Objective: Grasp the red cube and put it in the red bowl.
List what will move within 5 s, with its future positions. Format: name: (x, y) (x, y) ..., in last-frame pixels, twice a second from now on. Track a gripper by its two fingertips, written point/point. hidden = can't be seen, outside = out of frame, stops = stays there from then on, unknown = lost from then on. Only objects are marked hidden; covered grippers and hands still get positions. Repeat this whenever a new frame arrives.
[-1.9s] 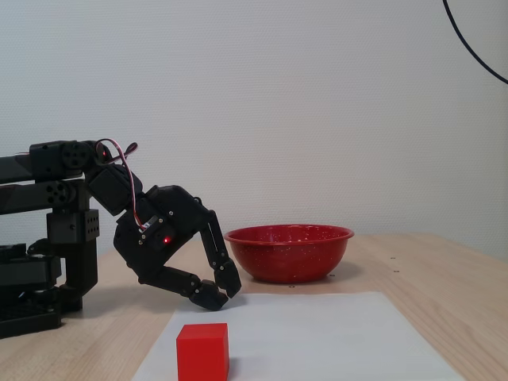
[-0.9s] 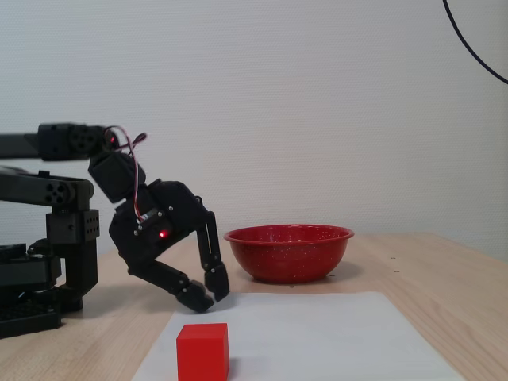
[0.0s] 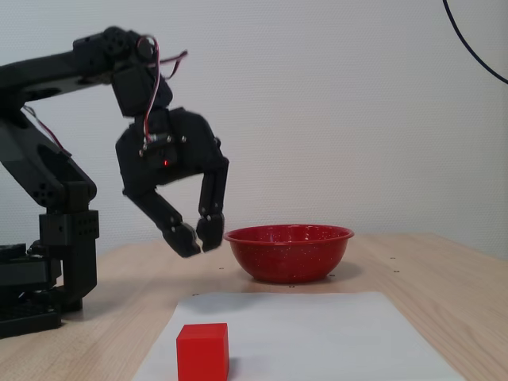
red cube: (202, 353) (202, 353) (202, 353) (202, 353) (202, 353) (202, 353) (202, 353) (202, 353) (202, 353) (214, 351) (242, 322)
black robot gripper: (194, 254)/(207, 251) (191, 243)/(206, 241) (183, 241)/(211, 239) (152, 276)/(240, 270) (129, 294)/(257, 292) (137, 316)/(264, 321) (137, 335)/(265, 341) (138, 353)/(266, 359) (155, 364)/(266, 367) (181, 365)/(256, 367) (213, 338)/(270, 338)

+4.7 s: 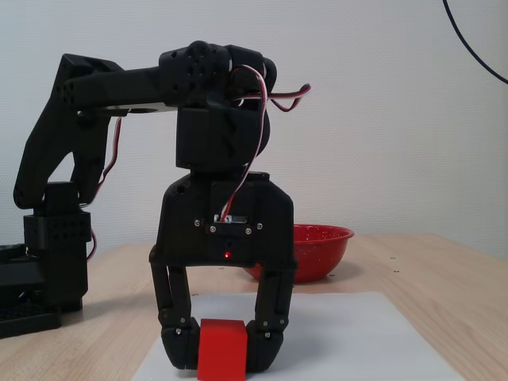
red cube: (222, 350) (255, 304) (303, 231) (301, 184) (293, 195) (287, 218) hidden hidden hidden hidden hidden
black robot gripper: (193, 365)/(249, 368) (227, 319)/(284, 318) (282, 248)/(329, 239) (285, 201)/(320, 187) (278, 197)/(306, 182) (270, 202)/(294, 188) (266, 199)/(283, 188) (262, 190)/(272, 184) (257, 202)/(263, 197) (249, 243)/(256, 236) (240, 285)/(249, 275)

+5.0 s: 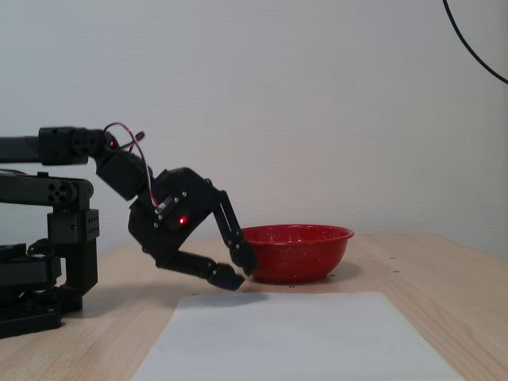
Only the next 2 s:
black robot gripper: (240, 285)/(249, 275) (248, 280)/(256, 269) (223, 304)/(232, 296) stops

